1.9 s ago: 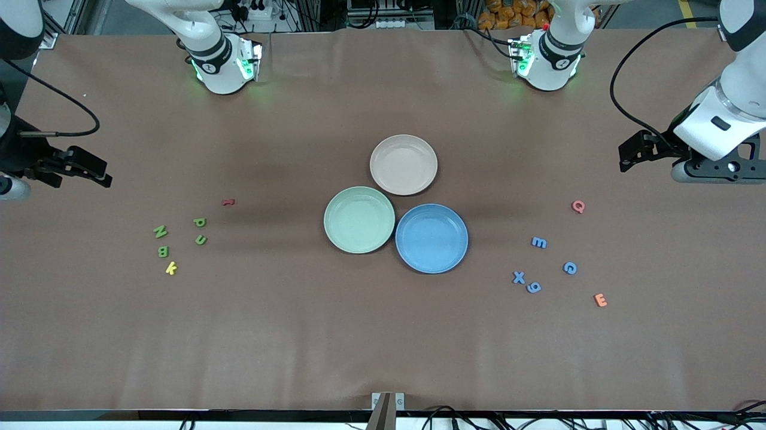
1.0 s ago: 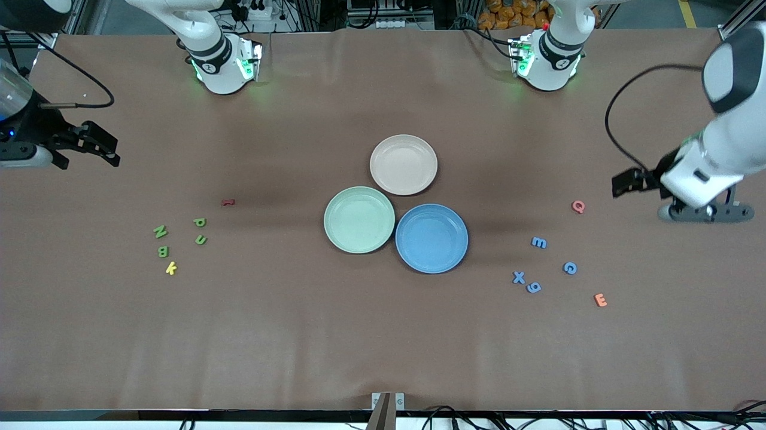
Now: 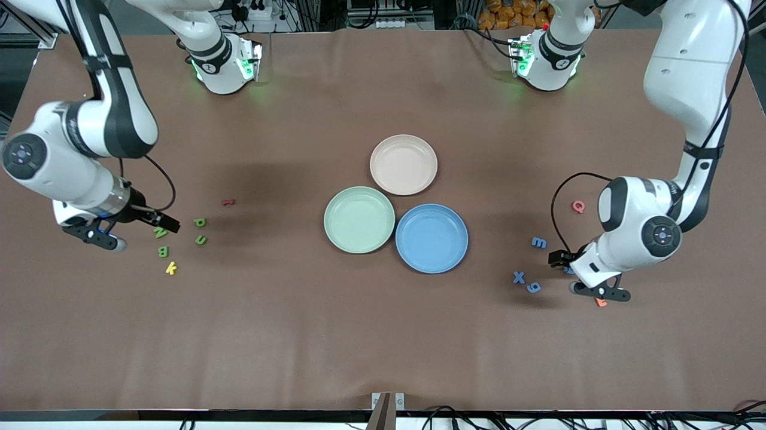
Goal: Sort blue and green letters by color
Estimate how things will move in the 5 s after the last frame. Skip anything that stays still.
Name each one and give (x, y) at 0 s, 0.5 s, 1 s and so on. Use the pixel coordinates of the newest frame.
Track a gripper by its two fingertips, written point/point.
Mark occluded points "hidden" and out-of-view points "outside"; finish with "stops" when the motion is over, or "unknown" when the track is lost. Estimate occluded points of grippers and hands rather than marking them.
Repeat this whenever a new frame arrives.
green letter U: (201, 240) (201, 240) hidden hidden hidden hidden hidden hidden hidden hidden (360, 226)
blue letter C: (570, 268) hidden hidden hidden hidden hidden hidden hidden hidden hidden (444, 242)
robot's left gripper: (554, 265)/(586, 271) (554, 271)/(586, 278) (557, 270)/(589, 276) (555, 266)/(586, 272) (568, 270)/(581, 272) (565, 273)/(577, 275) (525, 272)/(538, 273) (467, 253)/(480, 253) (439, 238)/(452, 238) (434, 241)/(463, 240) (488, 266)/(521, 264)
robot's right gripper: (146, 217)/(176, 229) (174, 235)/(198, 249) (187, 239)/(207, 251) (193, 236)/(212, 247) (191, 235)/(210, 245) (194, 236)/(212, 245) (200, 239)/(207, 243) (200, 241)/(207, 245) (254, 240)/(260, 245) (327, 219)/(333, 225) (355, 214)/(363, 223)

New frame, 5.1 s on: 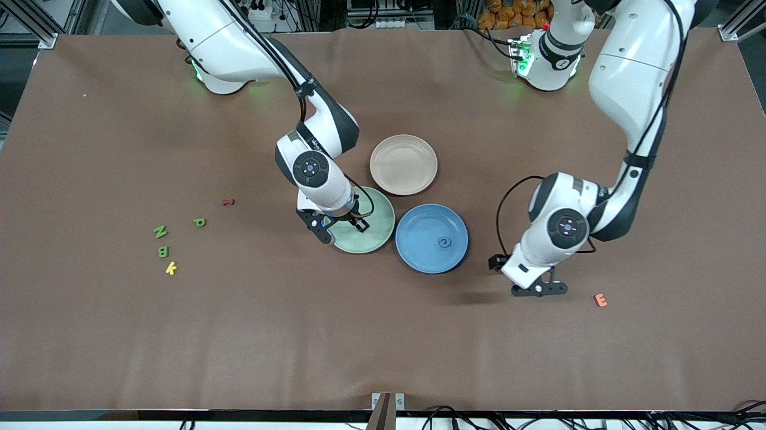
robot's left gripper: (497, 269)/(530, 267) (494, 267)/(526, 266) (502, 273)/(534, 273) (502, 273)/(533, 273) (511, 277)/(523, 277) (512, 281)/(522, 281) (489, 273)/(499, 272) (437, 245)/(447, 244) (428, 236)/(451, 234) (451, 237)/(483, 237) (497, 239)/(530, 243)
robot's right gripper: (352, 214)/(363, 226) (339, 215)/(358, 238) (295, 209)/(316, 235) (223, 207)/(240, 238) (186, 200)/(202, 229) (180, 201)/(190, 229) (177, 204)/(187, 232) (186, 207)/(195, 233) (192, 212)/(199, 234) (195, 214)/(202, 234) (197, 221)/(201, 231)

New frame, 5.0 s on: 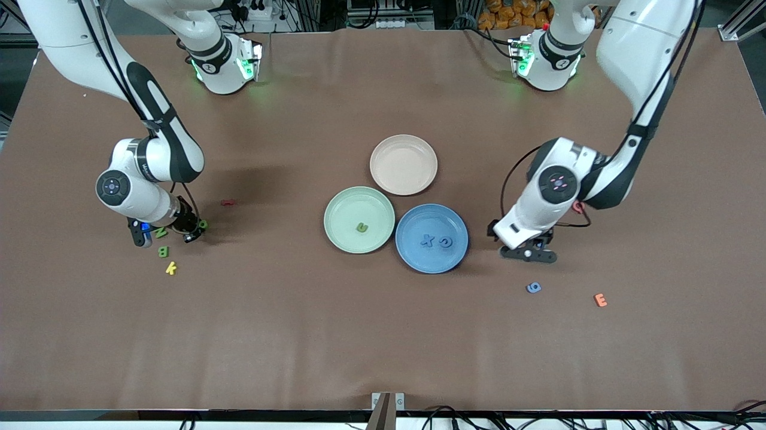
green letter J: (201, 223) (205, 221) (223, 225) (262, 224) (308, 221) (340, 219) (347, 219) stops
robot's left gripper: (497, 239)/(530, 243) (524, 233)/(556, 240) (524, 232)/(555, 241) (524, 237)/(554, 246) (524, 240)/(553, 248) (531, 245)/(545, 248) (526, 247)/(540, 250) (477, 250)/(491, 251) (443, 243)/(457, 243) (441, 243)/(472, 242) (500, 279)/(534, 280)
robot's right gripper: (197, 221)/(201, 231) (200, 220)/(203, 227) (217, 224)/(221, 232) (258, 223)/(263, 230) (303, 218)/(308, 225) (350, 217)/(355, 223) (348, 217)/(357, 227) (339, 217)/(360, 236) (306, 225)/(331, 243) (248, 222)/(280, 235) (180, 235)/(216, 238)

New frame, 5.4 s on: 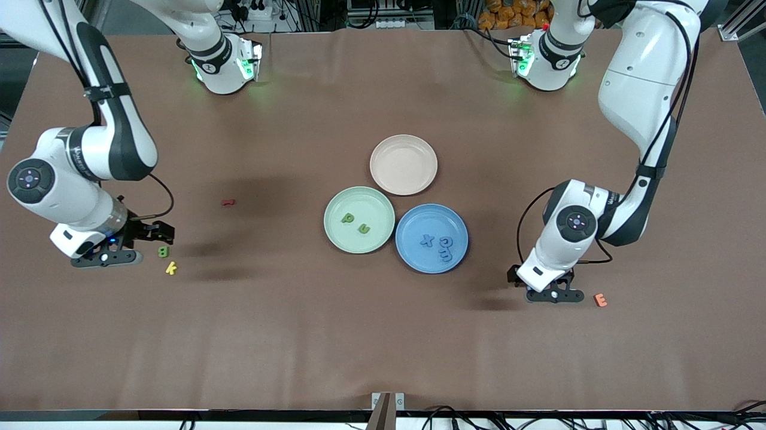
green letter B: (163, 252) (163, 252) (163, 252) hidden hidden hidden hidden hidden hidden hidden (361, 217)
robot's left gripper: (517, 285)/(551, 285) (517, 287)/(548, 282) (524, 284)/(555, 278) (525, 288)/(555, 282) (523, 292)/(554, 286) (521, 290)/(552, 284) (522, 288)/(553, 282) (525, 289)/(547, 284) (531, 288)/(544, 285) (517, 279)/(530, 277) (462, 256)/(474, 252)
robot's right gripper: (134, 245)/(170, 241) (144, 253)/(173, 248) (148, 255)/(171, 251) (150, 255)/(170, 252) (154, 255)/(171, 253) (159, 255)/(168, 254) (176, 258)/(184, 257) (245, 255)/(253, 257) (298, 240)/(306, 244) (343, 216)/(351, 220) (349, 215)/(362, 225)

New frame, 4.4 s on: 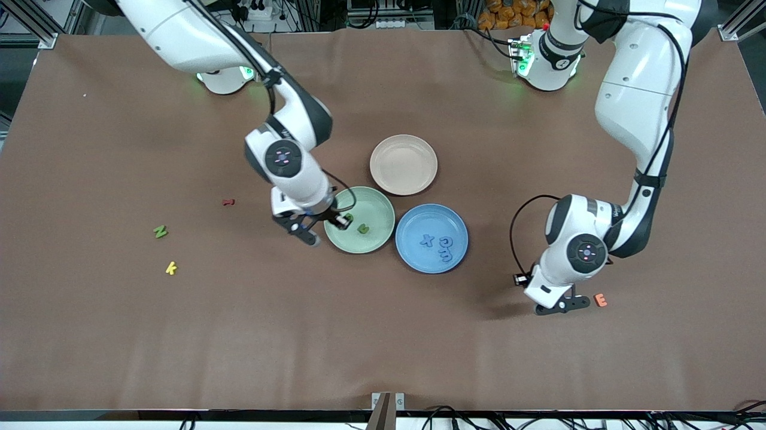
robot's left gripper: (524, 283)/(537, 280) (471, 260)/(484, 257) (433, 240)/(450, 235) (447, 254)/(479, 244) (501, 264)/(535, 255) (526, 231)/(562, 226) (551, 187)/(588, 183) (611, 173)/(654, 173) (626, 154)/(673, 156) (640, 157)/(692, 157) (642, 157)/(694, 158)
robot's right gripper: (334, 221)/(341, 226) (351, 215)/(362, 222) (335, 218)/(360, 234) (252, 229)/(283, 238) (187, 227)/(221, 228) (152, 235)/(184, 225) (137, 238)/(167, 225) (139, 235)/(165, 222) (148, 233)/(170, 223) (156, 232)/(171, 226) (160, 233)/(171, 229)

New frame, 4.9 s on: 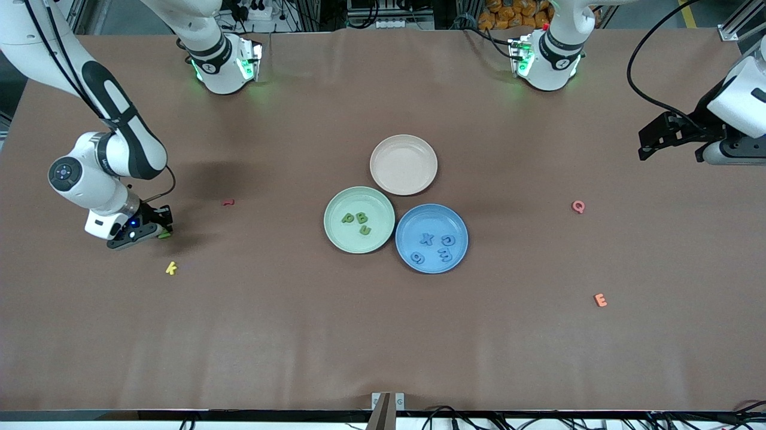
green letter N: (164, 233) (195, 240) (231, 244) (291, 230) (346, 212) (371, 209) stops
robot's left gripper: (642, 157)/(694, 158) (638, 157)/(689, 159) (633, 163)/(683, 164) (629, 162)/(678, 164) (629, 163)/(678, 165) (629, 163)/(678, 165) (629, 163)/(678, 166) (629, 164)/(678, 166) (629, 165)/(678, 167) (628, 168)/(679, 171) (629, 170)/(682, 173)
robot's right gripper: (158, 233)/(169, 228) (172, 242)/(183, 238) (226, 242)/(237, 240) (290, 224)/(301, 227) (347, 205)/(358, 208) (359, 202)/(373, 206) (347, 202)/(376, 212) (301, 198)/(334, 209) (236, 185)/(275, 192) (161, 174)/(206, 179) (96, 173)/(143, 174)

